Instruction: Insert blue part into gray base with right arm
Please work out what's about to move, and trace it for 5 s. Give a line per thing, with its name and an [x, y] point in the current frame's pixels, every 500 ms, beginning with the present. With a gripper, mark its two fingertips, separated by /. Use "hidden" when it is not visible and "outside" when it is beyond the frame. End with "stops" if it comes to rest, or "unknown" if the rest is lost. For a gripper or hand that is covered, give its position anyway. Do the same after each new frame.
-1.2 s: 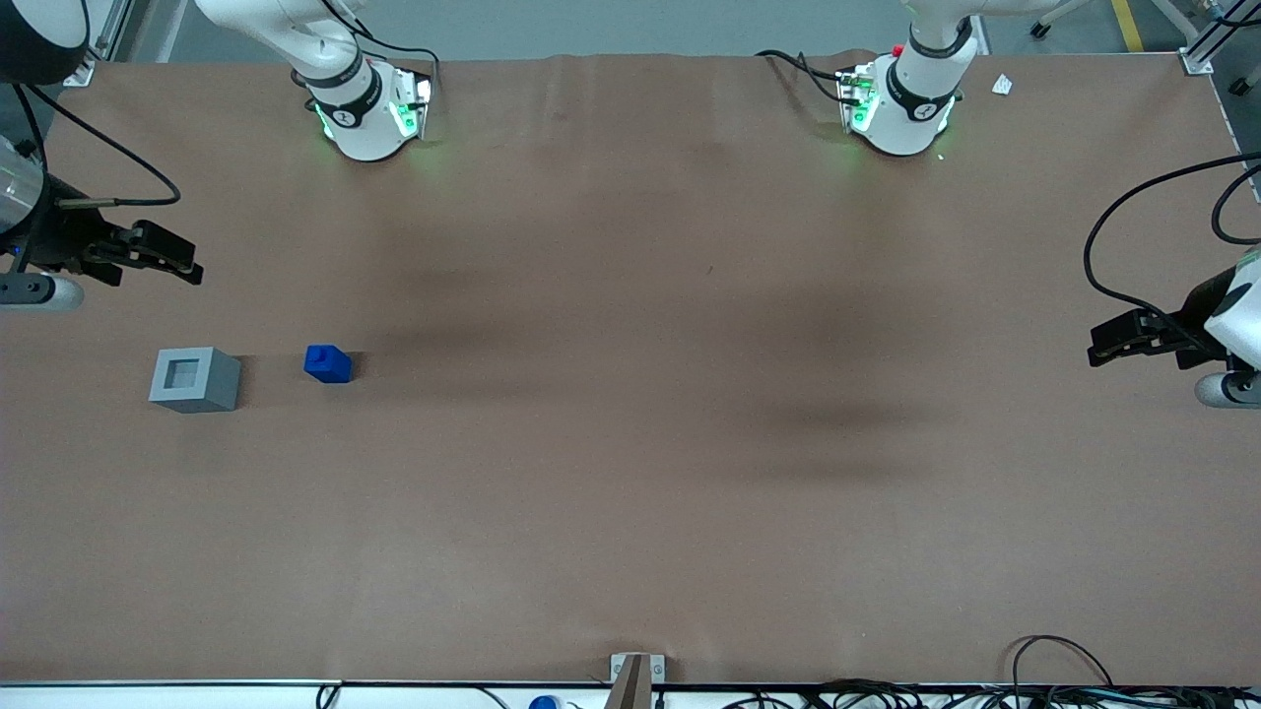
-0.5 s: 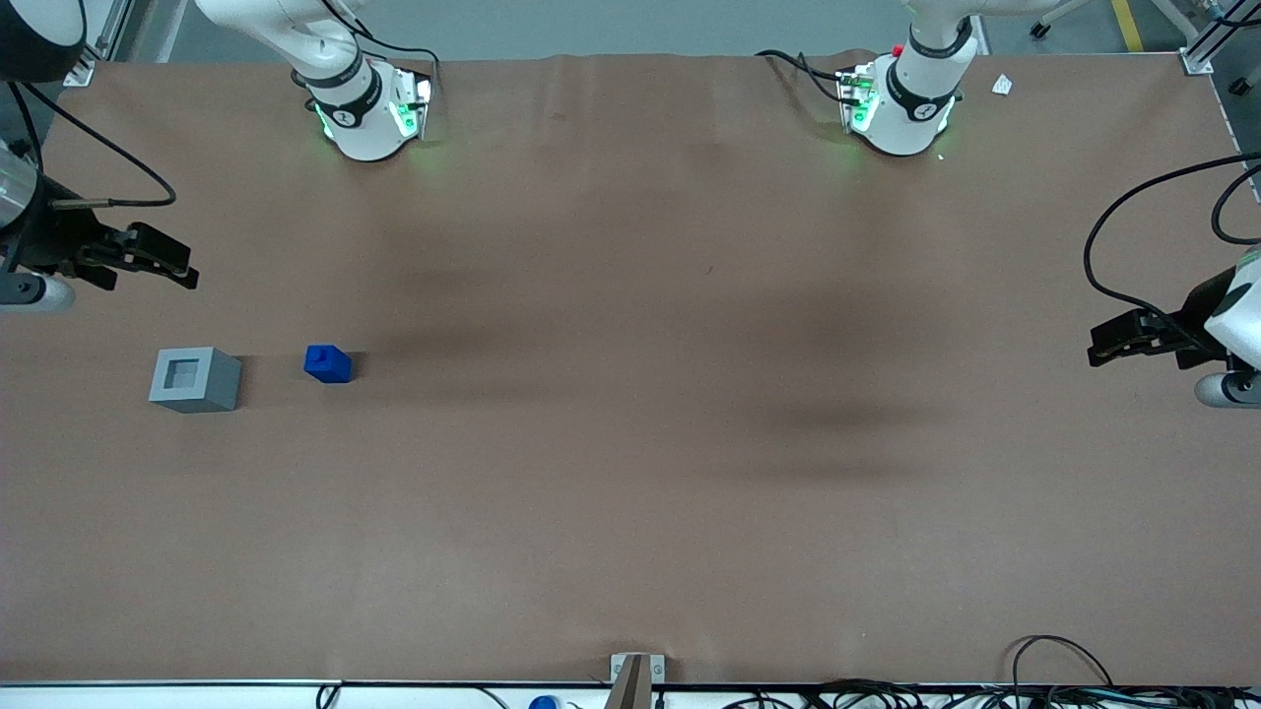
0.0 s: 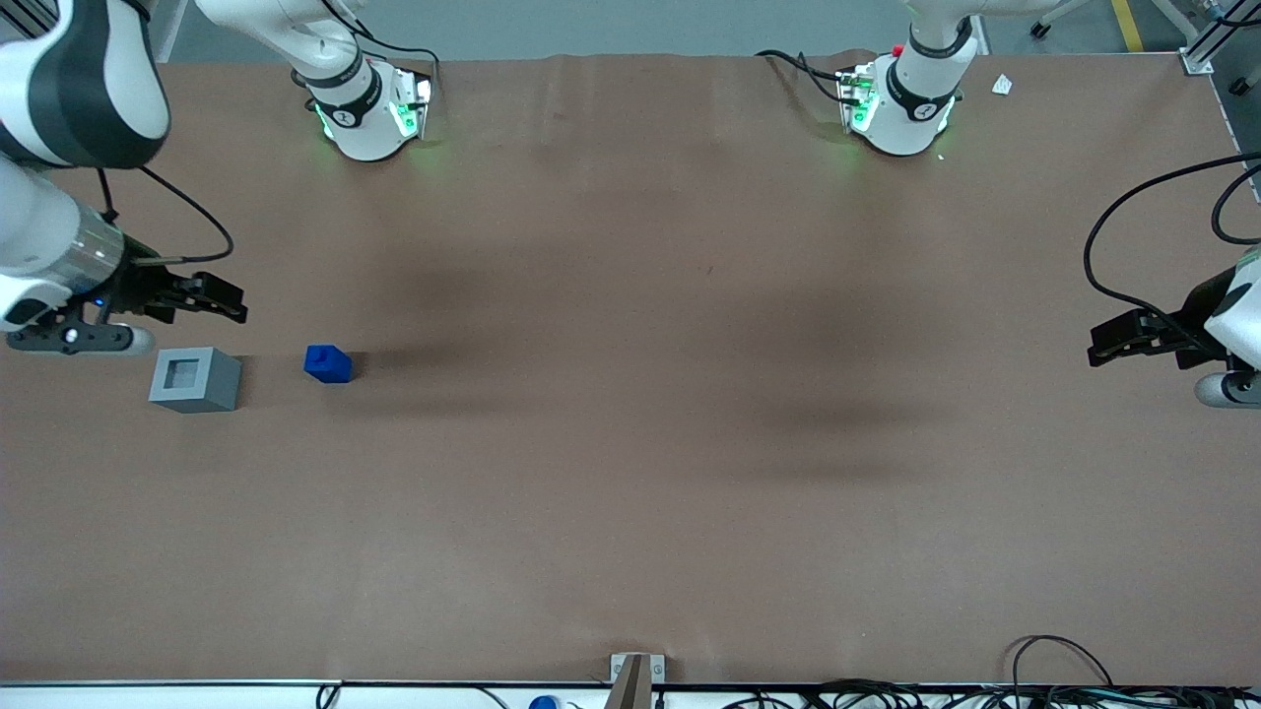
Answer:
blue part: [329, 364] [329, 364] [329, 364] [327, 365] [308, 366] [253, 366] [222, 366] [192, 366] [171, 366] stops
gripper: [179, 318]/[244, 317] [237, 339]/[294, 338] [276, 349]/[323, 348] [299, 366]/[338, 364] [300, 368]/[327, 366] [222, 364]/[251, 366] [177, 359]/[206, 360] [145, 359]/[175, 360] stops

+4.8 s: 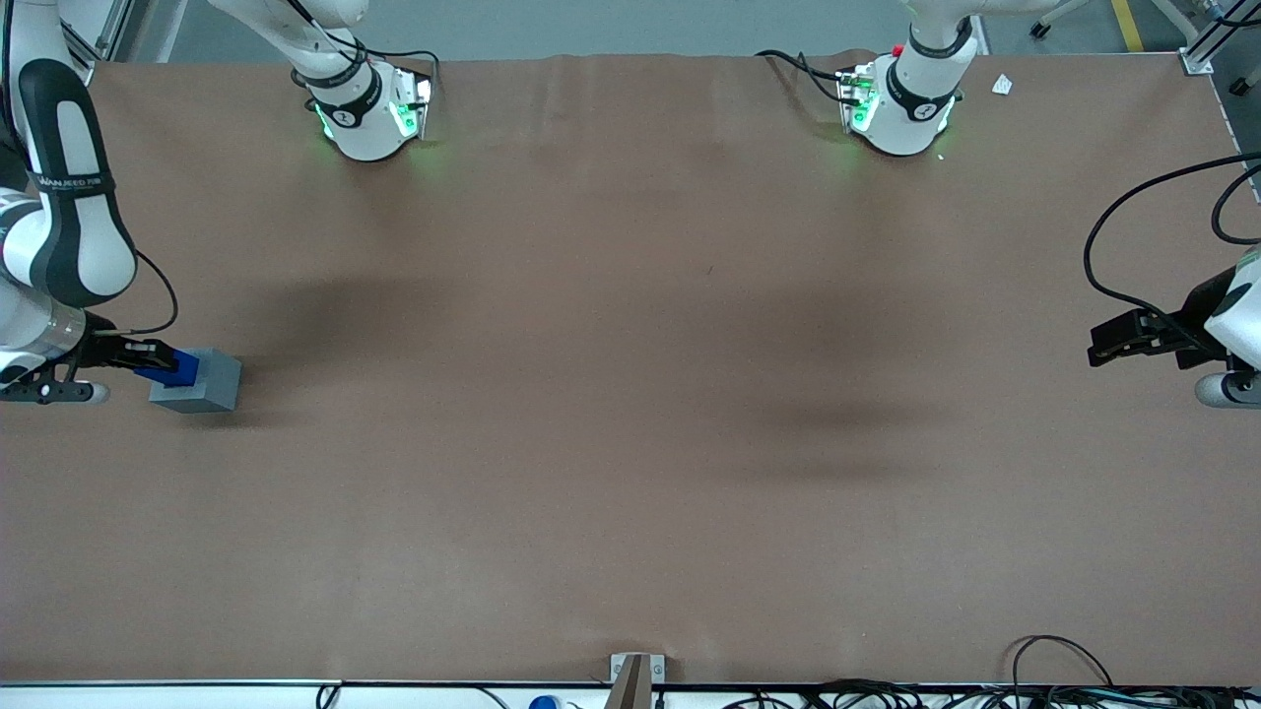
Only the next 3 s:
gripper: [147, 367]/[176, 367] [145, 369]/[174, 369] [149, 375]/[178, 375] [134, 376]/[185, 375] [107, 356]/[166, 356] [127, 308]/[194, 311] [90, 270]/[165, 268]

